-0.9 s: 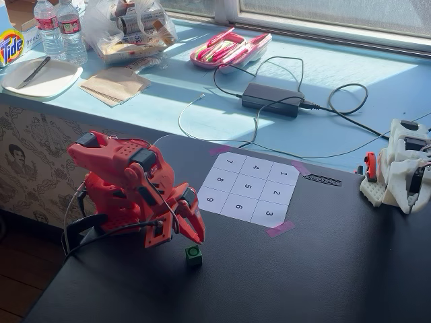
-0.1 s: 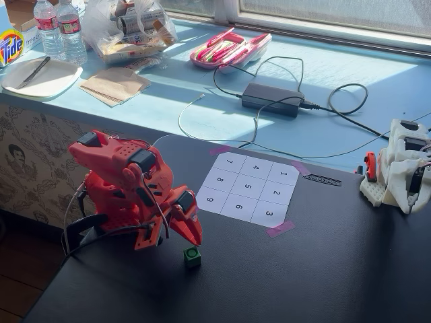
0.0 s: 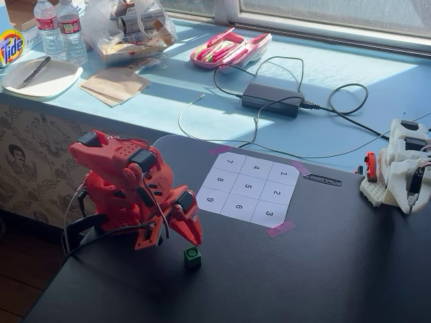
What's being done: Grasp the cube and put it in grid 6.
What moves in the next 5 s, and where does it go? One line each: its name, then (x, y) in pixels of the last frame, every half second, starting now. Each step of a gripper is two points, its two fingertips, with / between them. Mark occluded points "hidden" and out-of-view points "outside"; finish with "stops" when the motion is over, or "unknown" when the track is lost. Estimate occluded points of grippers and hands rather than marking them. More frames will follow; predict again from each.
green cube: (193, 257) (193, 257) (193, 257) (193, 257) (193, 257) (193, 257) (193, 257) (192, 257) (189, 252) (206, 234) (227, 212)
left gripper: (198, 246)/(202, 244) (198, 246)/(202, 244) (200, 245)/(204, 243) (186, 231)/(191, 229) (176, 238)/(195, 242) (172, 251)/(198, 264) (176, 254)/(198, 269) (183, 255)/(199, 269) (184, 252)/(196, 263) (203, 233)/(209, 244) (227, 211)/(226, 222)

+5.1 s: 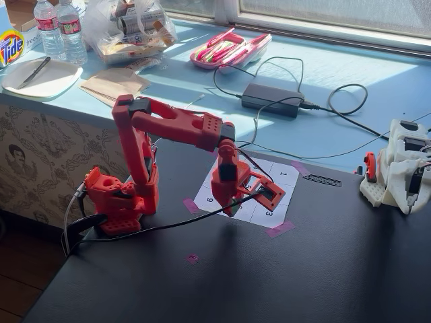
green cube: (232, 206) (244, 202) stops
left gripper: (233, 205)/(230, 217) (244, 200)/(244, 211) (244, 196)/(245, 208) (253, 193)/(266, 188) (241, 210)/(255, 198) (215, 228)/(220, 225) (206, 235)/(210, 232) (197, 242)/(201, 239) stops

